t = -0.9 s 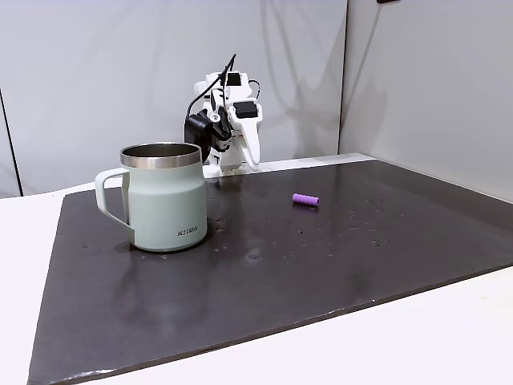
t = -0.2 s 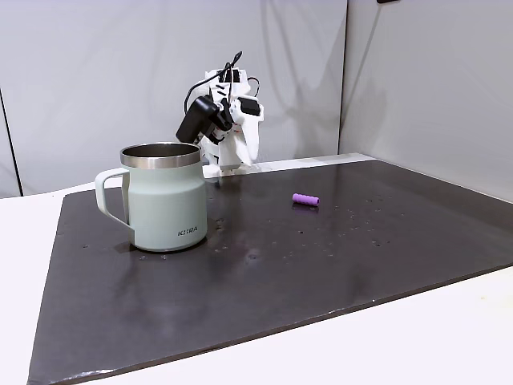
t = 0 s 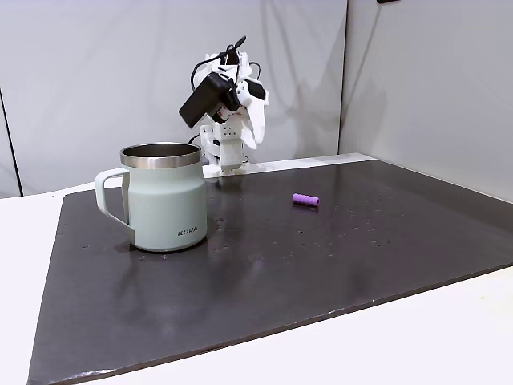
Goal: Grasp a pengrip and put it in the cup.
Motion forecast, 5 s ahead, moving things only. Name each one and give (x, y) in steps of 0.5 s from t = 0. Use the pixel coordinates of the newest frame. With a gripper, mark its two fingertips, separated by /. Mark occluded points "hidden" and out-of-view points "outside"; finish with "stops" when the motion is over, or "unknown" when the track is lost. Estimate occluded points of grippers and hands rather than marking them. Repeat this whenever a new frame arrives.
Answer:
purple pen grip: (305, 200) (305, 200) (305, 200) (305, 200) (305, 200) (305, 200) (304, 201) (294, 181) (261, 117) (207, 33) (171, 11)
white robot gripper: (255, 148)/(260, 143) (266, 133)/(275, 128) (272, 154)/(284, 151) (282, 171)/(308, 163) (290, 191)/(326, 180) (290, 210)/(321, 200) (294, 209)/(314, 203) (288, 186)/(300, 181) (254, 119)/(267, 116) (200, 30)/(214, 28) (162, 18)/(178, 14)

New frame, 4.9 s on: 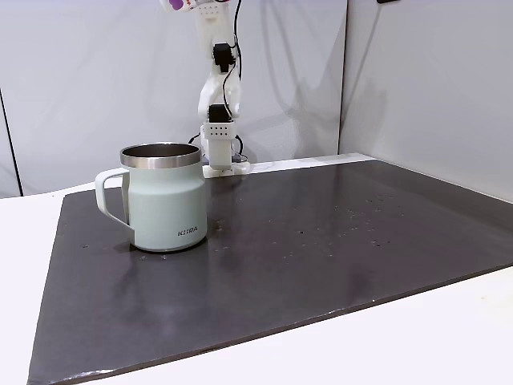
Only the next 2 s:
purple pen grip: (176, 2) (152, 49) (133, 87) hidden hidden
white robot gripper: (167, 8)/(184, 6) (144, 56)/(156, 48) (127, 97)/(137, 82) (131, 110)/(152, 80) (135, 124)/(168, 79)

